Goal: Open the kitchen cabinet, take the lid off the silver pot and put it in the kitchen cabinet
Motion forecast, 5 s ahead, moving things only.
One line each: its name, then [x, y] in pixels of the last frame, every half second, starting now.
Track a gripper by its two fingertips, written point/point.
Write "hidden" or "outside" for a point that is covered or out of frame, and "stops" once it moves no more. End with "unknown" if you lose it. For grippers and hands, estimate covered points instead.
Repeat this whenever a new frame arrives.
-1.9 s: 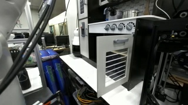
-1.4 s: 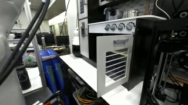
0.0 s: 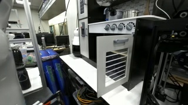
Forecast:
silver pot lid: [105, 1] [102, 7] [96, 13] [91, 20] [90, 25] [91, 29] [91, 30] [89, 29] [87, 32] [85, 36] [83, 39]
gripper: [104, 2]/outside [101, 8]/[101, 3] [95, 13]/[95, 9] [90, 21]/[89, 17] [90, 27]/[89, 24] [91, 31]/[91, 28] [89, 30]/[89, 28] [88, 29]/[88, 28] [89, 29]/[88, 28] [88, 32]/[88, 30] [82, 40]/[83, 37]

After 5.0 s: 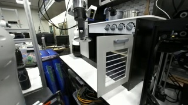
silver pot lid: [83, 39] [82, 47] [83, 54] [88, 57] [93, 60] [94, 58] [95, 57] [95, 57] [95, 58] [97, 61] [98, 66]
gripper: [82, 40]/[83, 37] [80, 47]/[80, 45] [82, 53]/[82, 54] [86, 57]/[86, 57] [91, 59]/[91, 60] [93, 57]/[93, 59] [94, 57]/[93, 59] [94, 57]/[93, 59] [94, 57]/[93, 59] [95, 60]/[96, 62] [97, 65]/[100, 66]

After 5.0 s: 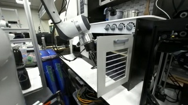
silver pot lid: [98, 66] [100, 68] [105, 68] [108, 67] [110, 67] [112, 65] [112, 65] [113, 64] stops
gripper: [97, 65]/[100, 66] [98, 68]/[103, 67] [103, 67]/[109, 64] [107, 67]/[112, 62] [110, 67]/[115, 62] [112, 65]/[117, 61] [112, 65]/[117, 61] [112, 65]/[117, 60] [113, 62]/[117, 57] [112, 64]/[116, 58] [113, 64]/[117, 59]

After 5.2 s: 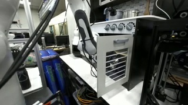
silver pot lid: [114, 63] [114, 63] [115, 63] [115, 63] [115, 63] [115, 64] [114, 68] [113, 70] stops
gripper: [113, 64]/[117, 58] [114, 63]/[118, 58] [114, 64]/[118, 58] [114, 64]/[118, 58] [114, 64]/[118, 58] [114, 64]/[118, 58] [113, 64]/[118, 57] [113, 64]/[118, 57] [112, 64]/[117, 56] [108, 61]/[114, 54] [101, 58]/[108, 53]

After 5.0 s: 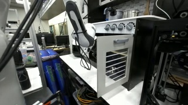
gripper: [101, 58]/[108, 53] [91, 59]/[99, 55] [85, 66]/[94, 64] [86, 73]/[96, 71] [89, 75]/[100, 74] [92, 77]/[103, 75] [92, 78]/[102, 76] [97, 77]/[106, 75] [97, 76]/[106, 73] stops

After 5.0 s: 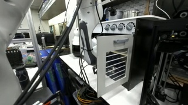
gripper: [98, 76]/[107, 72] [101, 75]/[109, 71] [98, 75]/[107, 71] [94, 74]/[102, 71] [95, 76]/[104, 72] [98, 77]/[107, 73] [100, 76]/[108, 72] [101, 75]/[109, 71] [99, 73]/[107, 69] [96, 67]/[104, 63] [94, 57]/[102, 53]

